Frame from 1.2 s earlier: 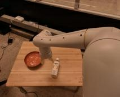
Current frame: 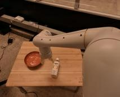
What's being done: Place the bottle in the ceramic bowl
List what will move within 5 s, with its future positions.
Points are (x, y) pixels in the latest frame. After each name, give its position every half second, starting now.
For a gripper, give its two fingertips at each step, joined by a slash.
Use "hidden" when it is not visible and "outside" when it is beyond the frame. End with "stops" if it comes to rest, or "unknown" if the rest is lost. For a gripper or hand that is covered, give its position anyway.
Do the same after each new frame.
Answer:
robot's right gripper: (42, 64)/(53, 63) (42, 64)/(53, 63) (42, 64)/(53, 63) (42, 64)/(53, 63) (44, 64)/(56, 63) (50, 63)/(61, 63) (50, 66)/(60, 66) (51, 67)/(61, 67) (52, 68)/(61, 68) (51, 68)/(61, 68) (55, 68)/(58, 68)

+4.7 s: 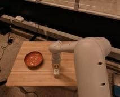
white plastic bottle: (57, 68) (57, 68) (54, 62) (46, 58) (41, 55) (38, 55) (36, 55) (35, 55) (34, 55) (33, 58) (34, 57)
robot's right gripper: (53, 68)/(60, 68) (56, 68)/(57, 68) (54, 63)/(54, 62) (46, 58)/(47, 58) (40, 55)/(41, 55) (37, 55)/(38, 55) (34, 56)/(35, 56) (31, 58)/(37, 54) (28, 59)/(38, 52) stops

